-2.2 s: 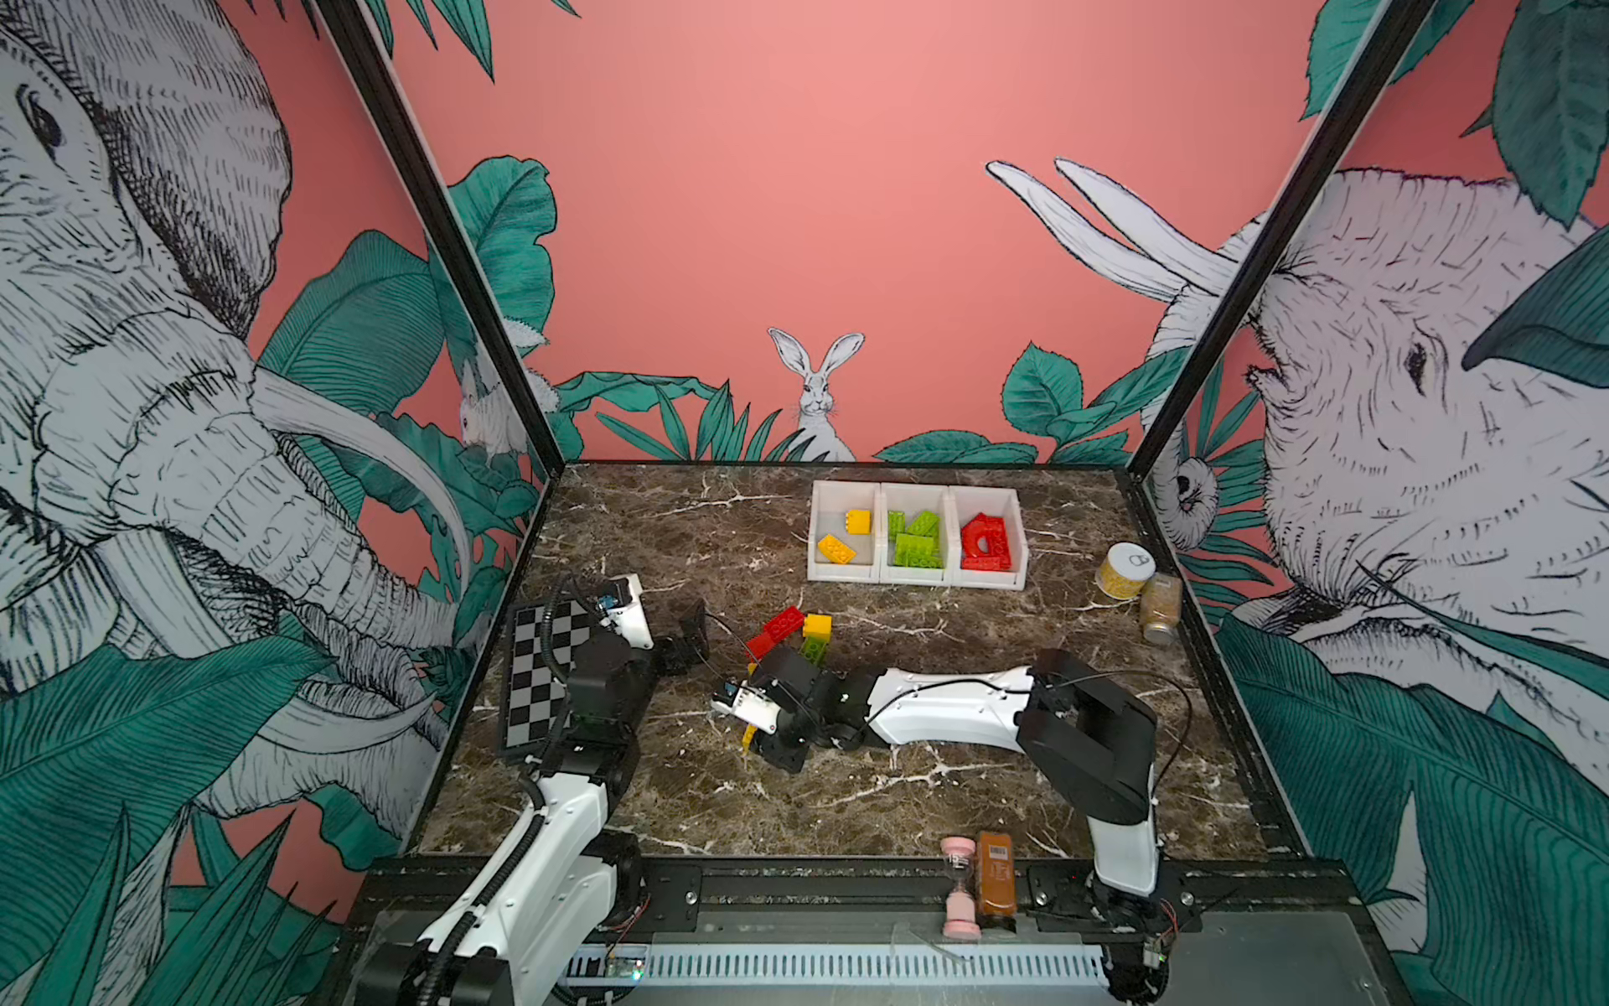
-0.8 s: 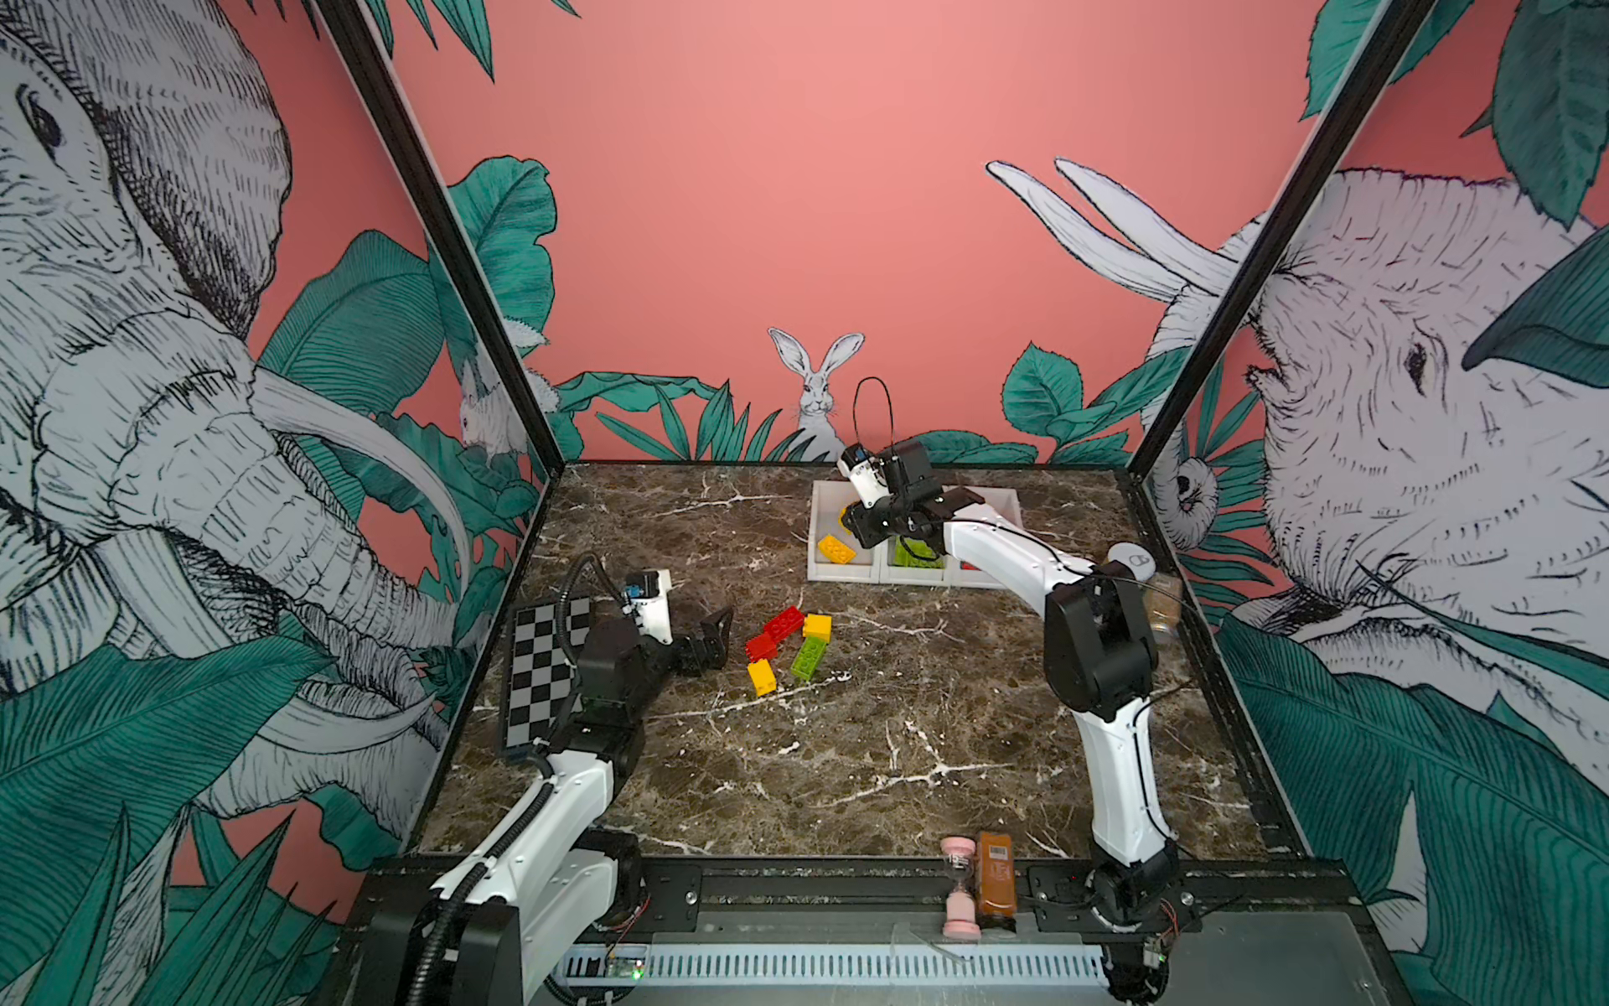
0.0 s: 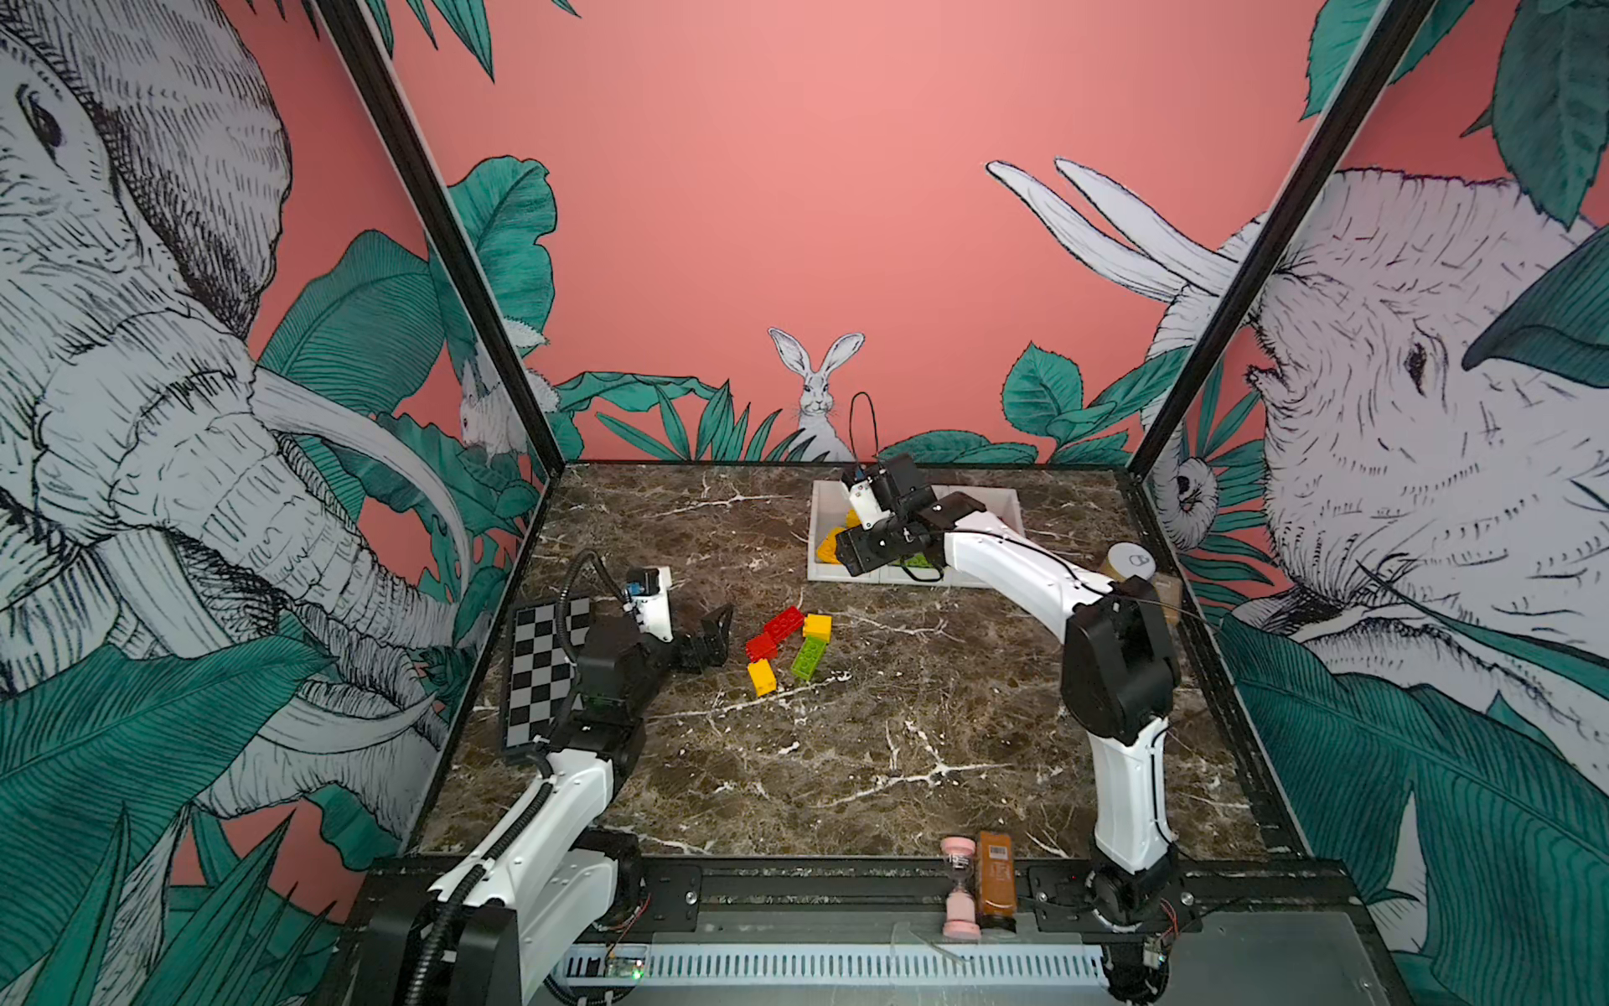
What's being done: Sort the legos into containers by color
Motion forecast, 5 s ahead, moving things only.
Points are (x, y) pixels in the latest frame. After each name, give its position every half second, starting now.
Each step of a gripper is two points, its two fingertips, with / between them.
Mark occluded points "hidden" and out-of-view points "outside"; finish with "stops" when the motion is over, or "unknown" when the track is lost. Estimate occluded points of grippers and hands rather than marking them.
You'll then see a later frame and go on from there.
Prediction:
yellow lego brick: (817, 626) (817, 626) hidden hidden hidden hidden hidden hidden hidden hidden (840, 536)
robot's right gripper: (835, 557)/(868, 544) (802, 617)/(841, 599) (801, 620)/(839, 603) (800, 626)/(837, 609) (797, 629)/(831, 613) (802, 632)/(830, 618) (813, 626)/(837, 614) (827, 537)/(851, 528) (830, 523)/(853, 514) (830, 526)/(864, 513) (816, 579)/(859, 559)

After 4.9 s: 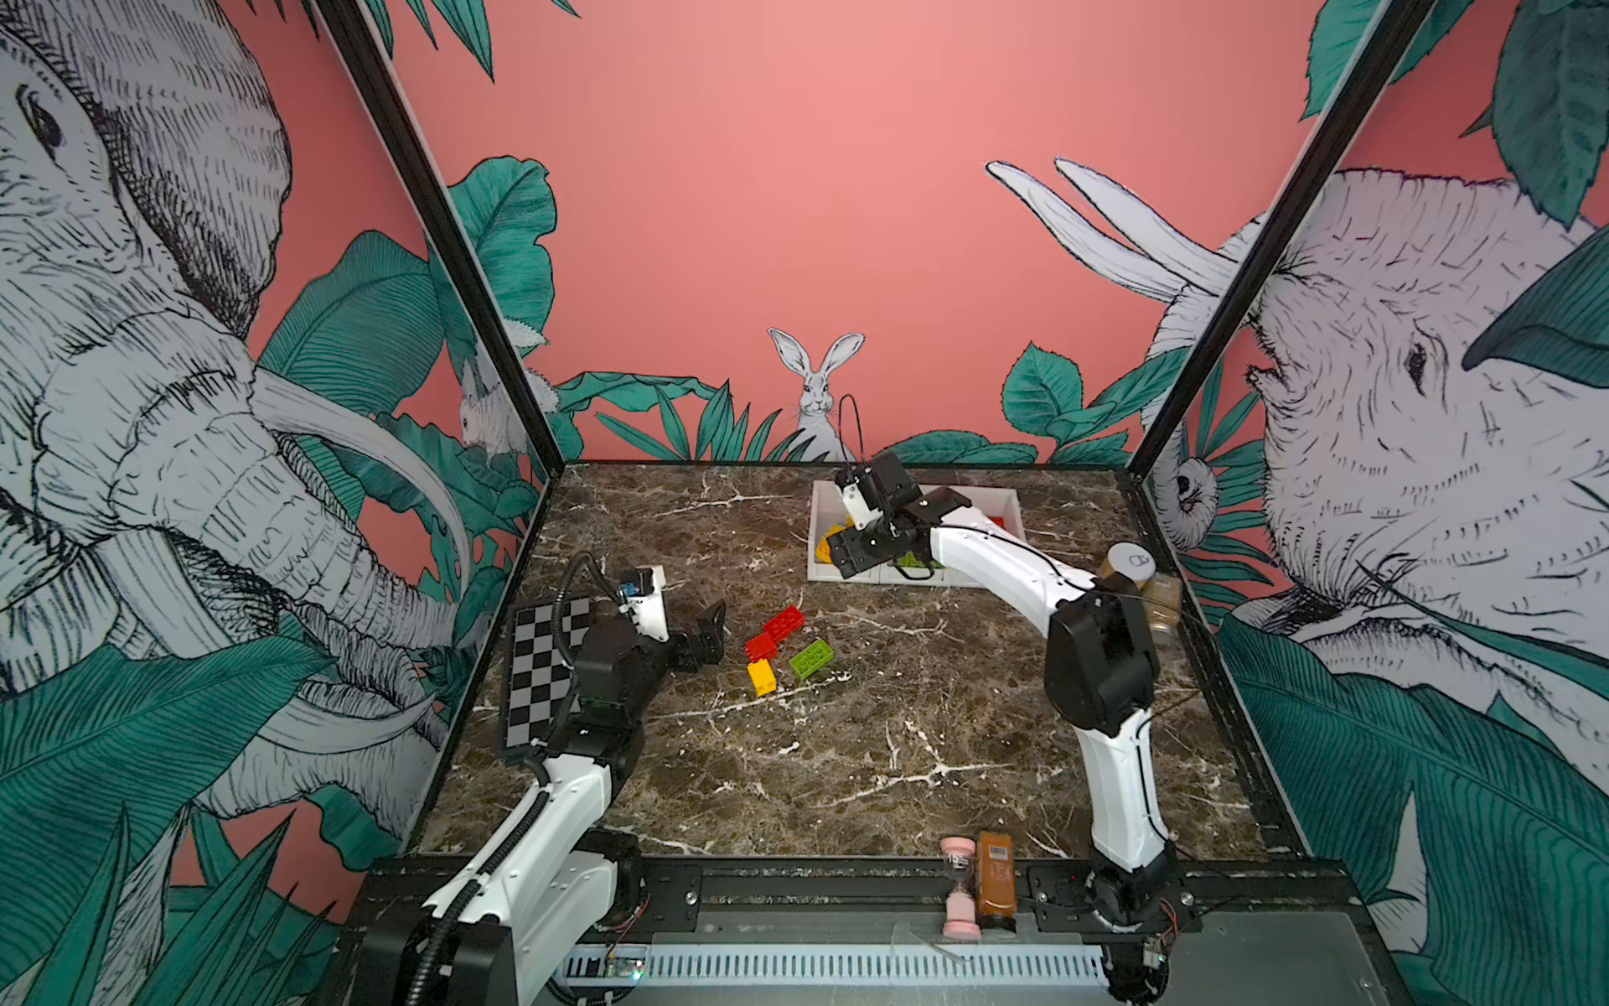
green lego brick: (809, 659) (809, 659) hidden hidden hidden hidden hidden hidden (918, 541) (918, 548) hidden
robot's right gripper: (829, 560)/(870, 544) (784, 646)/(827, 617) (786, 662)/(828, 631) (786, 667)/(828, 635) (794, 668)/(829, 642) (798, 667)/(827, 646) (833, 621)/(862, 607) (883, 542)/(914, 533) (900, 523)/(930, 517) (894, 515)/(934, 508) (826, 601)/(865, 585)

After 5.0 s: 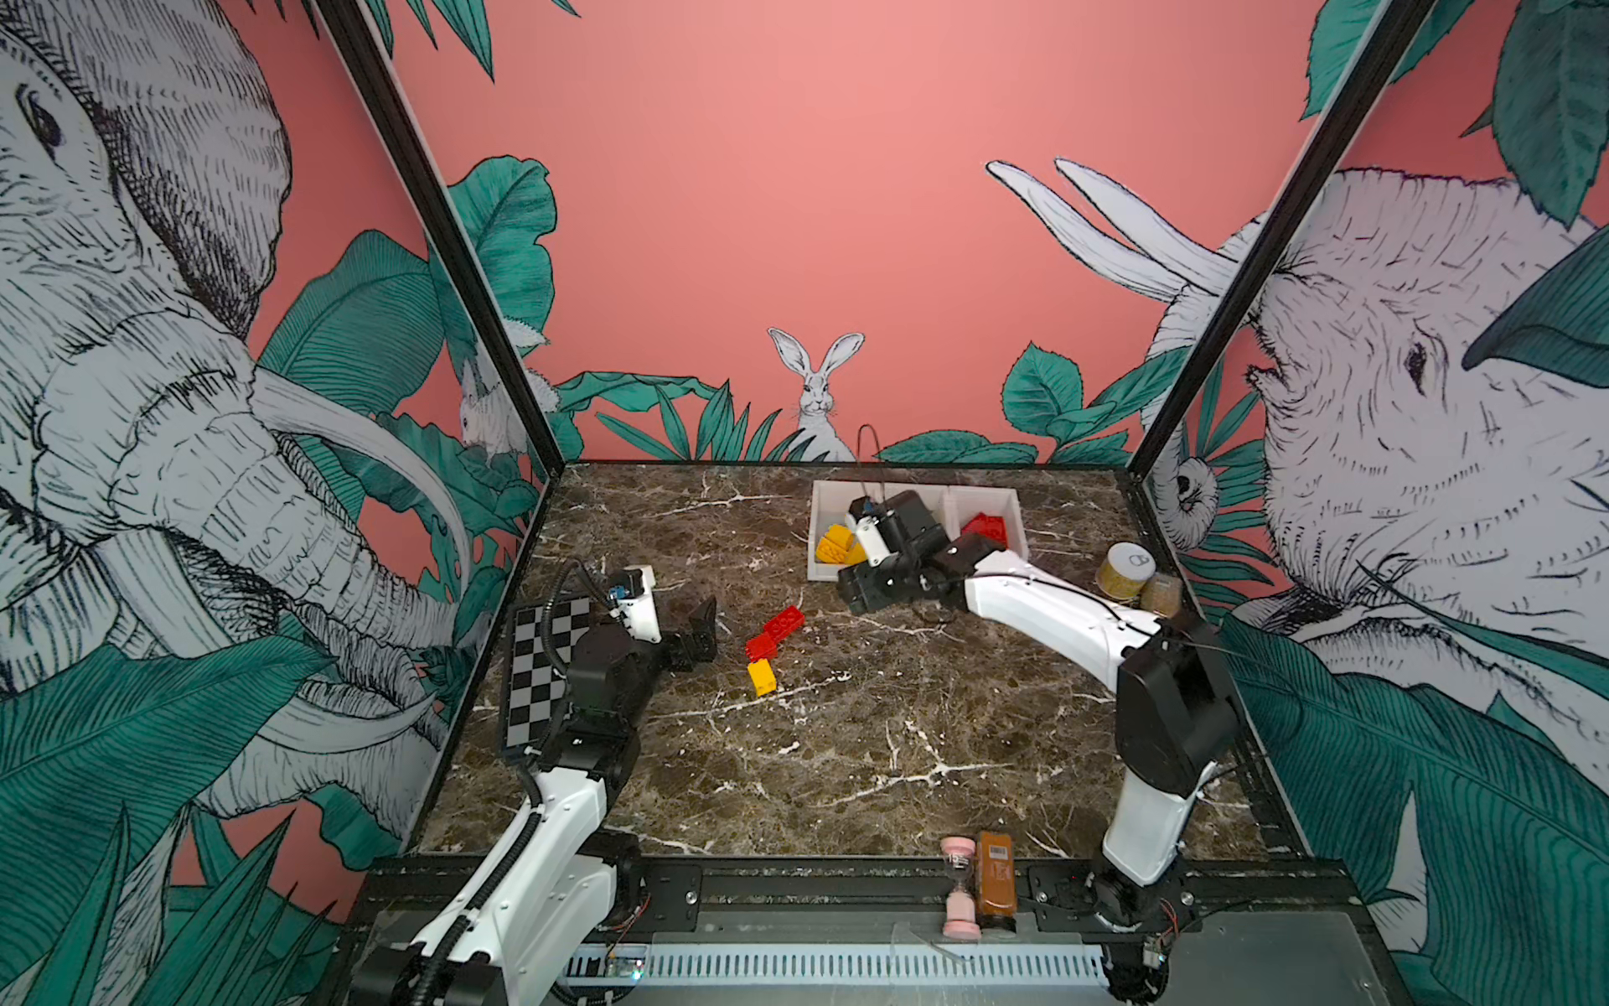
yellow lego brick: (762, 677) (762, 677) hidden hidden hidden hidden hidden hidden hidden (837, 521) (837, 521)
robot's left gripper: (654, 600)/(712, 600) (641, 598)/(701, 596) (642, 601)/(702, 598) (641, 602)/(701, 598) (640, 602)/(700, 598) (642, 594)/(703, 591) (644, 613)/(706, 609) (670, 635)/(729, 636) (693, 637)/(748, 646) (713, 629)/(764, 646) (741, 633)/(787, 655)
robot's right gripper: (837, 592)/(876, 578) (753, 657)/(792, 635) (747, 672)/(782, 650) (747, 683)/(776, 664) (762, 683)/(778, 673) (796, 675)/(809, 667) (822, 584)/(836, 579) (826, 528)/(839, 524) (833, 520)/(850, 516) (846, 535)/(882, 523) (904, 552)/(944, 534)

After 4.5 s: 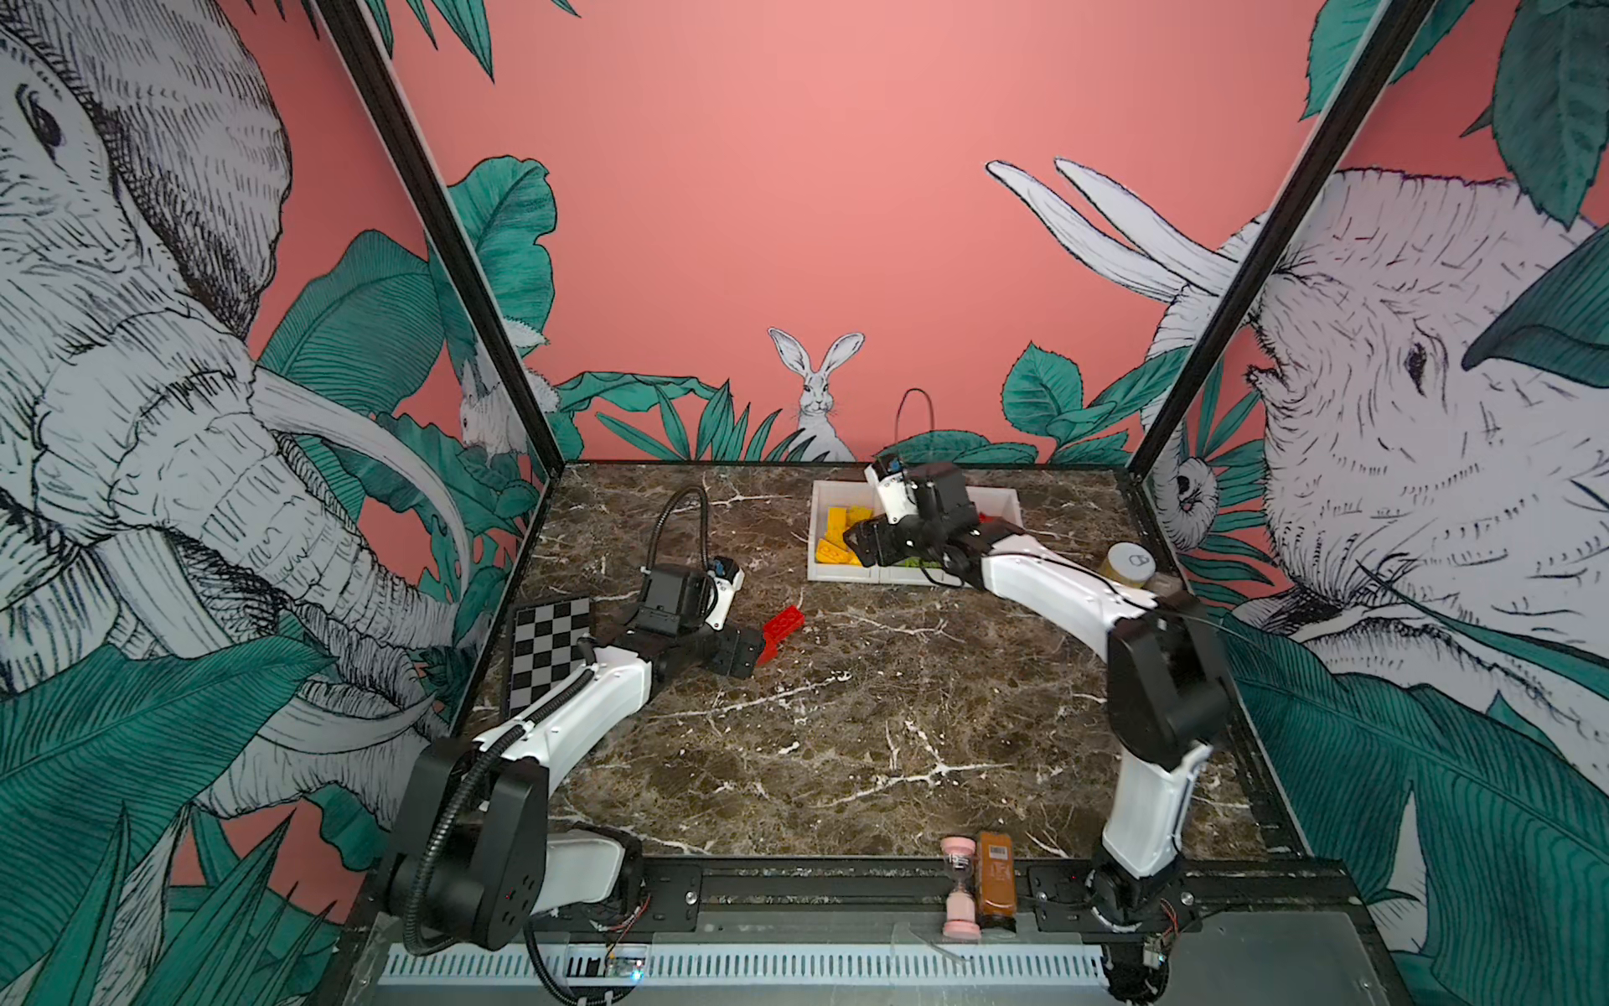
small red lego brick: (762, 644) hidden hidden hidden hidden hidden (907, 544) (971, 540) (983, 545) stops
robot's left gripper: (713, 629)/(764, 646) (741, 633)/(787, 655) (771, 651)/(810, 672) (761, 654)/(796, 670) (780, 668)/(797, 679) (801, 634)/(816, 642) (903, 545)/(917, 555) (972, 525)/(983, 535) (974, 523)/(994, 542) (948, 507)/(982, 544) (781, 516)/(829, 550)
robot's right gripper: (846, 535)/(882, 523) (904, 552)/(944, 534) (909, 576)/(950, 557) (909, 580)/(950, 561) (932, 598)/(975, 579) (1002, 600)/(1058, 594) (1027, 626)/(1085, 632) (1013, 653)/(1065, 658) (1009, 655)/(1059, 661) (1008, 651)/(1064, 655) (1005, 637)/(1062, 639)

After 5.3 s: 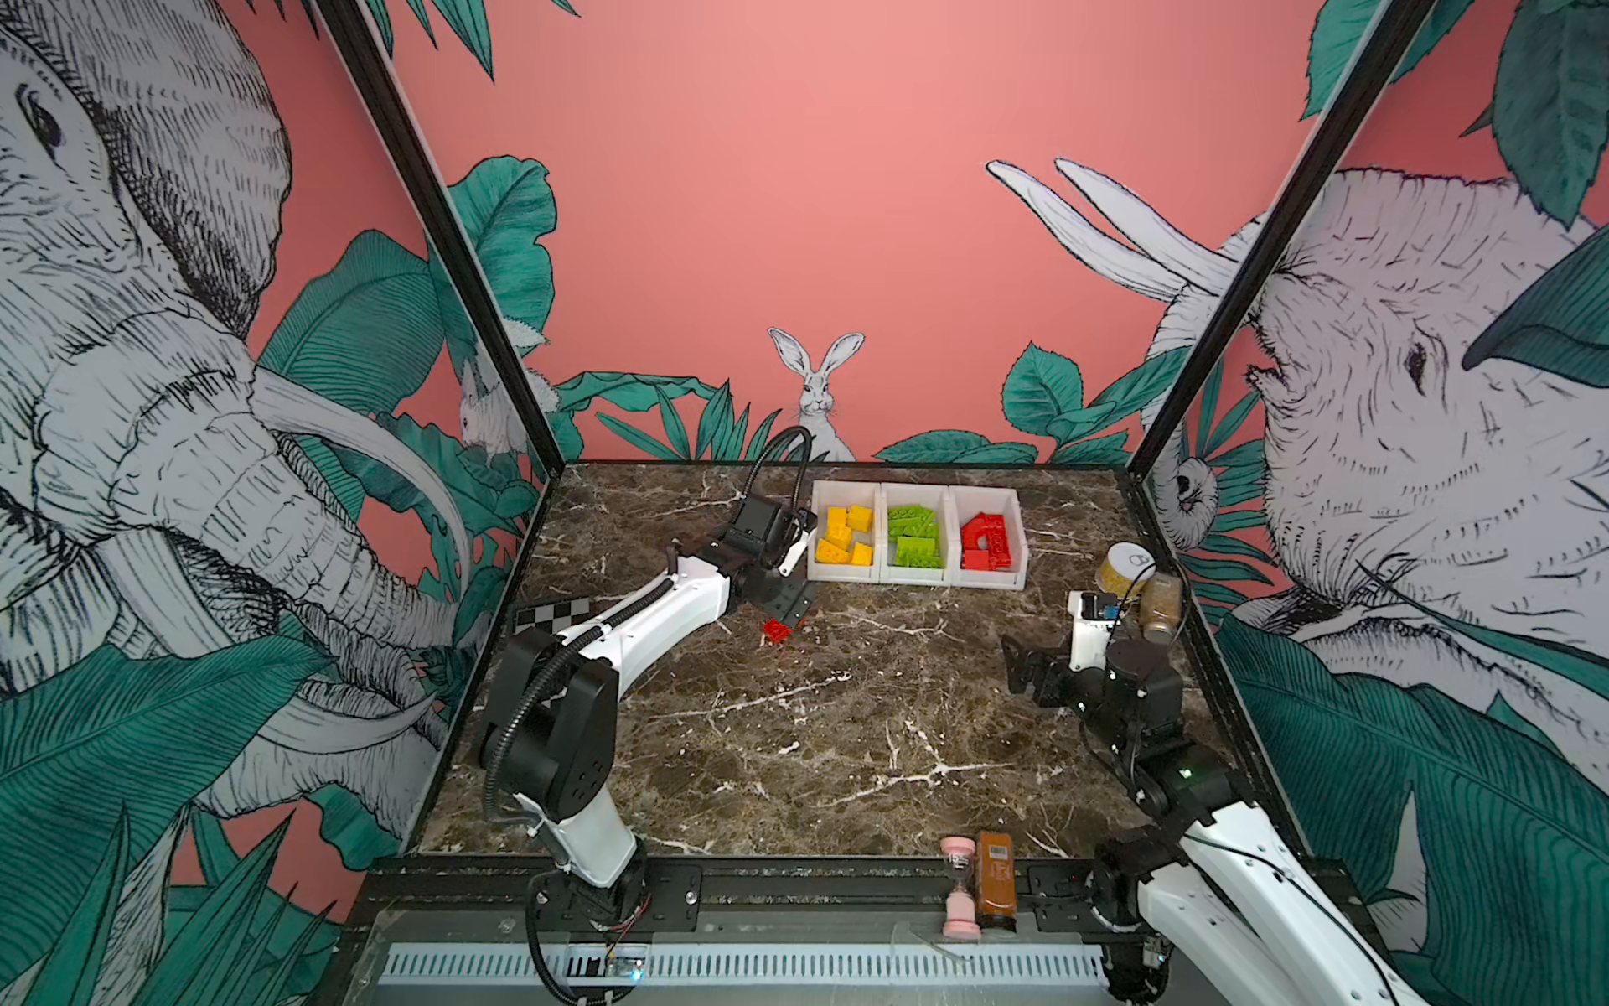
long red lego brick: (784, 621) (784, 621) hidden hidden hidden hidden hidden hidden (981, 533) stops
robot's left gripper: (759, 573)/(804, 602) (767, 598)/(808, 625) (769, 608)/(807, 633) (780, 623)/(800, 636) (782, 626)/(796, 634) (841, 573)/(854, 583) (943, 523)/(955, 534) (978, 507)/(990, 516) (970, 512)/(1000, 535) (921, 475)/(965, 506) (638, 559)/(705, 570)
robot's right gripper: (1006, 636)/(1063, 637) (1004, 639)/(1061, 639) (1002, 641)/(1059, 641) (1001, 643)/(1058, 643) (1002, 646)/(1059, 647) (1013, 649)/(1071, 654) (1005, 665)/(1060, 669) (995, 675)/(1046, 676) (993, 677)/(1044, 677) (1019, 632)/(1081, 633) (1054, 594)/(1118, 602)

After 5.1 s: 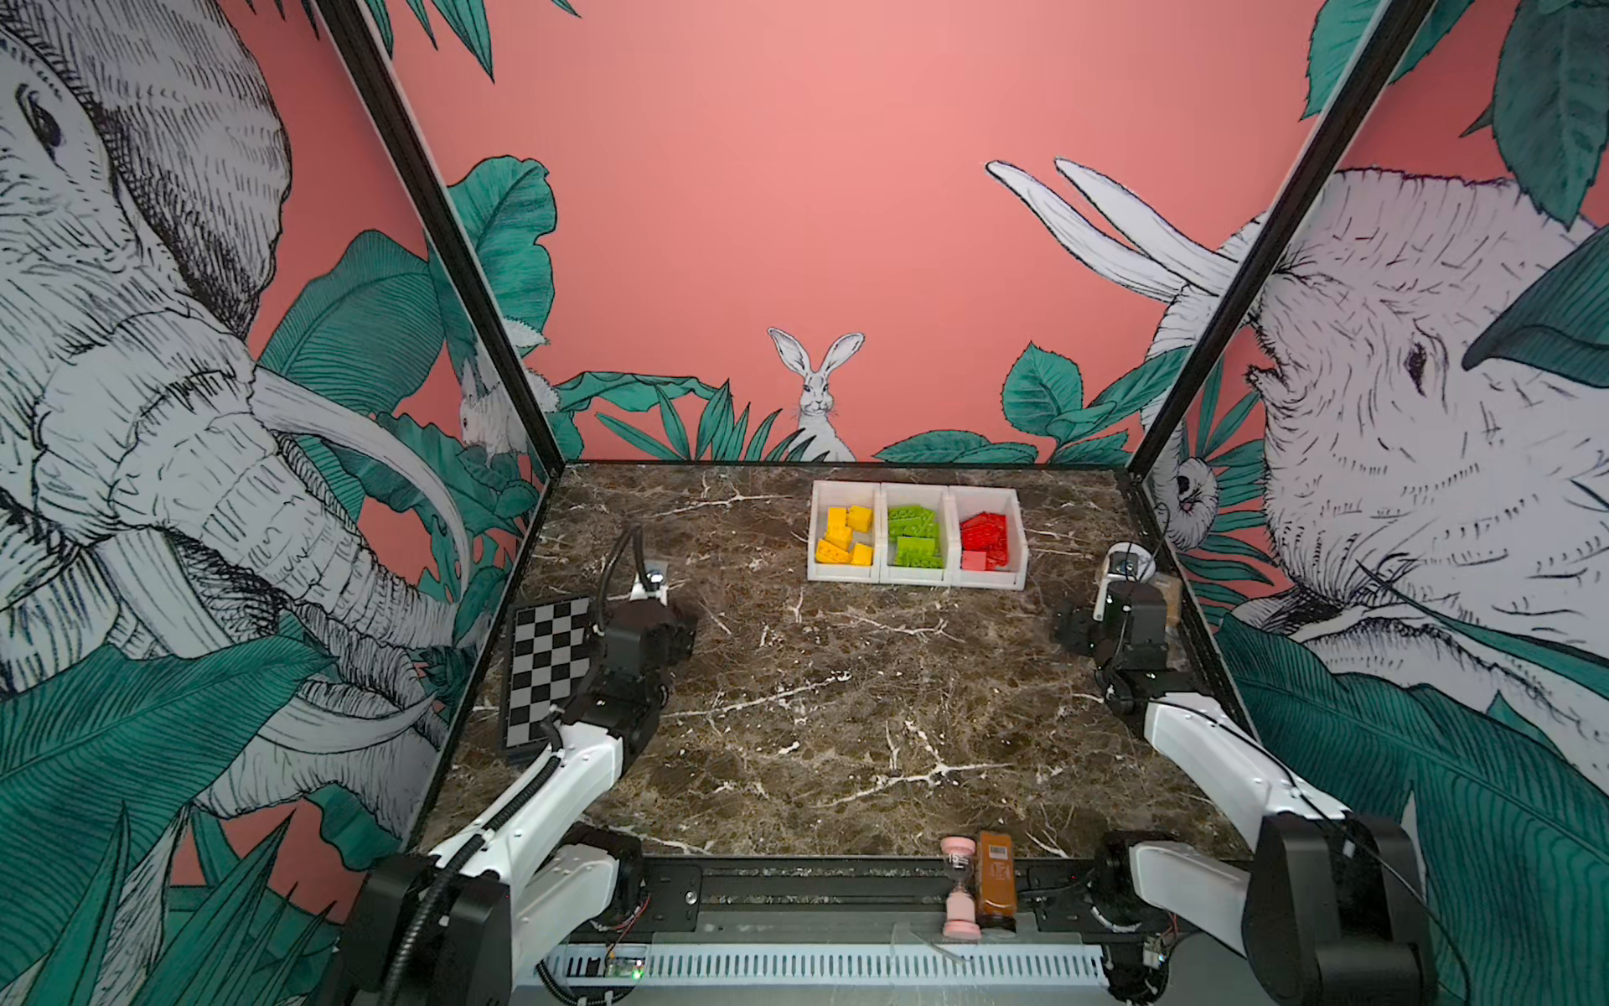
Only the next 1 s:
robot's right gripper: (1065, 602)/(1128, 614) (1047, 597)/(1105, 604) (1037, 602)/(1095, 605)

